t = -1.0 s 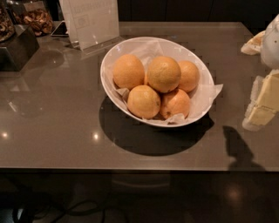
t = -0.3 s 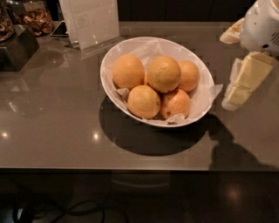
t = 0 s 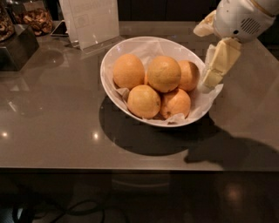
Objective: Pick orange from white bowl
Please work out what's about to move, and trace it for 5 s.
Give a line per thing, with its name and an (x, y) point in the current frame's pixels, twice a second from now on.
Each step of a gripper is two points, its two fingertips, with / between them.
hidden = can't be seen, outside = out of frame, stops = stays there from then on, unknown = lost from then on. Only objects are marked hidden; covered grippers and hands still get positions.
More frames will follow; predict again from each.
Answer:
orange: (164, 74) (164, 74) (164, 74) (164, 74) (164, 74) (164, 74) (163, 73) (163, 73) (163, 74) (162, 73) (170, 76)
robot gripper: (203, 89)/(195, 31) (182, 82)/(175, 33) (179, 85)/(173, 38) (171, 89)/(165, 47) (167, 91)/(161, 52) (165, 92)/(159, 57) (162, 90)/(158, 59) (160, 89)/(158, 61) (161, 89)/(158, 61) (160, 88)/(157, 61) (167, 93)/(164, 61)

